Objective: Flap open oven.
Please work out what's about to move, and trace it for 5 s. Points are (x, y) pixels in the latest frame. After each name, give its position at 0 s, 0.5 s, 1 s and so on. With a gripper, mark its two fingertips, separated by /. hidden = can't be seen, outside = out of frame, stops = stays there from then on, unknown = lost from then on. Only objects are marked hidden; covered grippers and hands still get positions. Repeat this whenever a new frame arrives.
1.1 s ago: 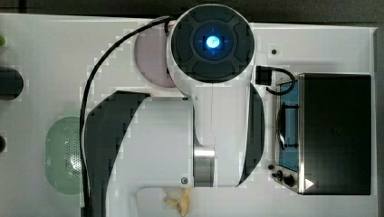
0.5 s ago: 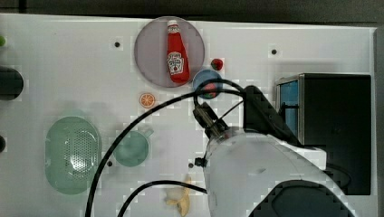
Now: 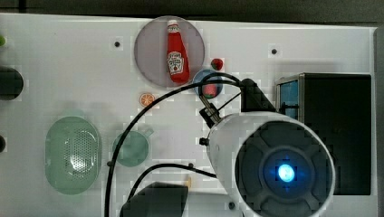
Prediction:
blue oven door with black handle: (288, 125) (288, 125) (288, 125) (288, 125) (288, 125) (288, 125) (288, 125) (282, 125) (267, 124) (257, 124) (254, 124)
gripper: (230, 146)/(217, 127) (236, 146)/(227, 135) (281, 138)/(270, 133) (311, 141)/(300, 138) (304, 135)/(294, 133) (298, 132)/(288, 130) (298, 130)/(288, 130) (278, 126)/(268, 127) (254, 124)/(245, 125) (236, 128)/(229, 128) (229, 124)/(222, 124)

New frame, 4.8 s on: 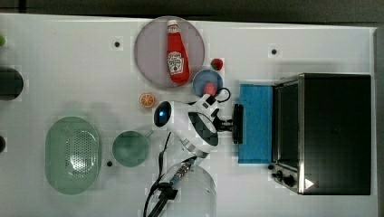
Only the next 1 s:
gripper: (232, 128)/(226, 129) (220, 116)/(212, 113) (208, 108)/(200, 100)

